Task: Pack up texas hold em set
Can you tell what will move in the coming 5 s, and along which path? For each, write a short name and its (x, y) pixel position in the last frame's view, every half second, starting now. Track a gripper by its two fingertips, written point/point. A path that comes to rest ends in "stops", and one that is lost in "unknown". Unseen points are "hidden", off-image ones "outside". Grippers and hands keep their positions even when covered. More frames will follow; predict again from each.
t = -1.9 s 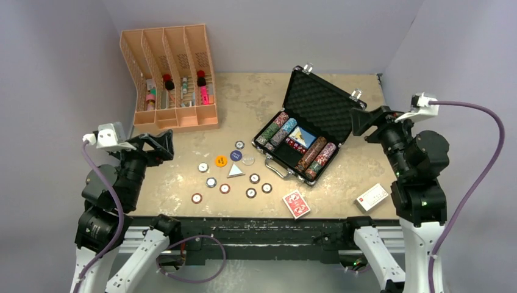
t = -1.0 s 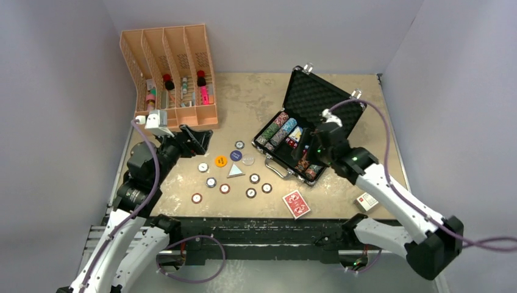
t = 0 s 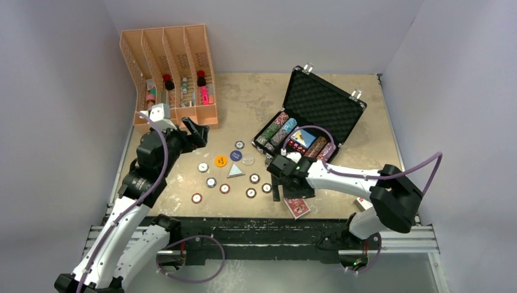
red playing card deck: (296, 204) (296, 205) (295, 205) (293, 202) (281, 183) (251, 157) (248, 158) (246, 161) (253, 145) (274, 136) (283, 140)
robot's left gripper: (186, 131)/(207, 126) (188, 130)/(209, 125) (197, 134)/(216, 129) (206, 141)/(223, 135) (213, 147)/(229, 140) (229, 150)/(242, 144) (241, 152)/(246, 149) (242, 158)/(244, 157) (245, 140)/(247, 140) (276, 130)/(278, 129) (284, 142)/(287, 141)
robot's right gripper: (280, 198)/(304, 196) (282, 202)/(305, 200) (283, 203)/(305, 200) (284, 208)/(301, 205) (270, 179)/(285, 174) (245, 164)/(256, 152) (243, 164)/(253, 151) (241, 166)/(253, 148) (272, 125)/(292, 123) (305, 132)/(319, 138) (304, 133)/(318, 139)

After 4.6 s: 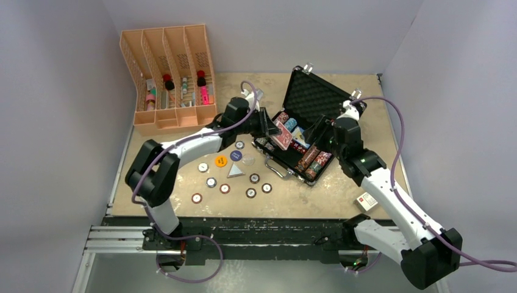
red playing card deck: (280, 135) (283, 142) (286, 149) (288, 154) (288, 154) (288, 154) hidden (288, 154) stops
robot's left gripper: (278, 132)/(281, 132) (284, 144)/(287, 144) (290, 148)/(293, 148) (274, 138)/(287, 139) (247, 123)/(258, 124) (180, 122)/(195, 116) (166, 125)/(185, 114) stops
robot's right gripper: (305, 132)/(319, 138) (304, 134)/(318, 139) (303, 132)/(317, 138) (303, 132)/(318, 138) (293, 139)/(304, 140) (248, 140)/(264, 137) (228, 167)/(247, 158) (226, 174)/(244, 162) (226, 178)/(241, 167) (226, 176)/(239, 168) (230, 161)/(244, 154)

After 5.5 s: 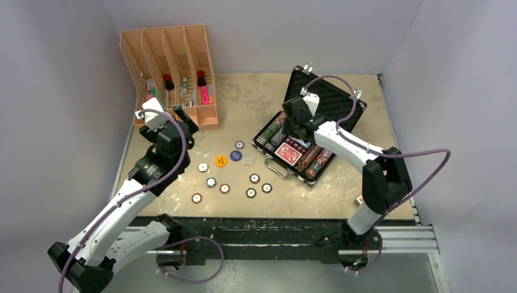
robot's left gripper: (164, 127)/(185, 115) (165, 127)/(185, 115) (163, 127)/(183, 115) (166, 127)/(186, 115) (150, 132)/(168, 118) (146, 135)/(163, 119) (148, 134)/(165, 119) (150, 134)/(167, 119) (165, 130)/(184, 118) (204, 125)/(225, 122) (210, 125)/(230, 124)
robot's right gripper: (288, 130)/(303, 133) (295, 133)/(309, 137) (294, 135)/(308, 138) (290, 131)/(308, 133) (244, 143)/(260, 138) (241, 156)/(258, 151) (240, 161)/(255, 155) (243, 158)/(253, 155) (262, 136)/(274, 135) (285, 146)/(296, 148) (282, 152)/(294, 154)

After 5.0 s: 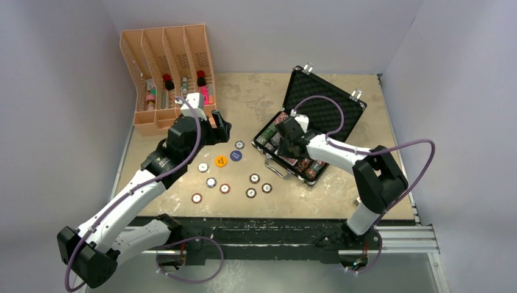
blue round blind button: (236, 155) (236, 155) (236, 155) (236, 155) (236, 155) (239, 159) (247, 166) (250, 170) (249, 169) (252, 163) (281, 148)
robot's left gripper: (210, 125)/(230, 124) (202, 125)/(223, 122) (176, 124)/(197, 115) stops
robot's right gripper: (283, 152)/(294, 154) (275, 139)/(291, 141) (234, 152)/(251, 148) (229, 155)/(246, 149) (231, 159)/(243, 154) (230, 157)/(239, 153) (242, 165)/(251, 161) (244, 173)/(255, 166) (245, 172)/(254, 167) (248, 164)/(257, 159) (277, 135)/(288, 134)

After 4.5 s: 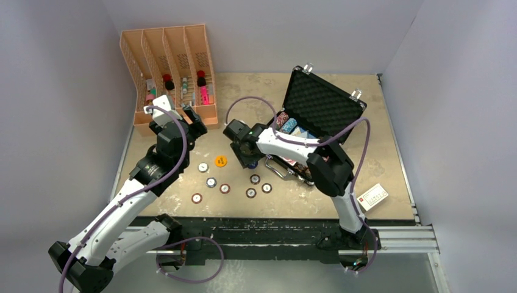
blue round blind button: (252, 163) (280, 148) (305, 135) (305, 135) (305, 135) (305, 135) (305, 135) (305, 135) (305, 135) (305, 135) hidden
orange round blind button: (221, 161) (221, 161) (221, 161) (221, 161) (221, 161) (221, 161) (221, 161) (221, 161) (224, 164) (241, 162) (272, 147)
robot's left gripper: (177, 124)/(198, 115) (178, 124)/(198, 115) (178, 124)/(199, 116) (178, 124)/(199, 116) (177, 125)/(198, 116) (156, 111)/(177, 100) (153, 109)/(175, 99) (155, 110)/(177, 100) (157, 112)/(178, 101) (158, 113)/(179, 103) (166, 114)/(187, 104)
robot's right gripper: (248, 164)/(257, 158) (278, 135)/(289, 134) (301, 136)/(311, 136) (299, 135)/(313, 134) (290, 124)/(306, 122) (225, 146)/(240, 139) (211, 161)/(225, 152) (215, 165)/(227, 157) (215, 163)/(225, 157) (230, 167)/(240, 161) (261, 144)/(272, 142)

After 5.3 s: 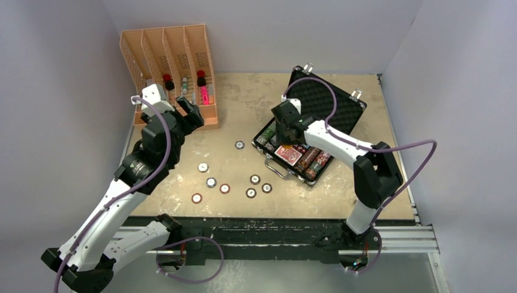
orange round blind button: (286, 143) (286, 154) stops
white and grey poker chip: (203, 168) (203, 168) (203, 168) (203, 168) (203, 168) (204, 168) (206, 168) (206, 167) (226, 144) (240, 124) (241, 126)
robot's left gripper: (175, 114)/(196, 106) (180, 114)/(201, 106) (181, 114)/(202, 106) (181, 119)/(201, 110) (185, 158)/(204, 149) (194, 168)/(209, 162) (199, 166)/(209, 163) (202, 168)/(210, 165) (218, 150)/(225, 145) (237, 126)/(241, 119) (240, 128)/(243, 121)
robot's right gripper: (281, 141)/(293, 141) (281, 150)/(293, 149) (282, 153)/(294, 153) (269, 135)/(283, 133) (247, 147)/(260, 145) (260, 138)/(272, 138) (260, 139)/(271, 138) (260, 141)/(271, 140) (253, 145)/(267, 142) (244, 133)/(257, 129) (243, 126)/(253, 124)

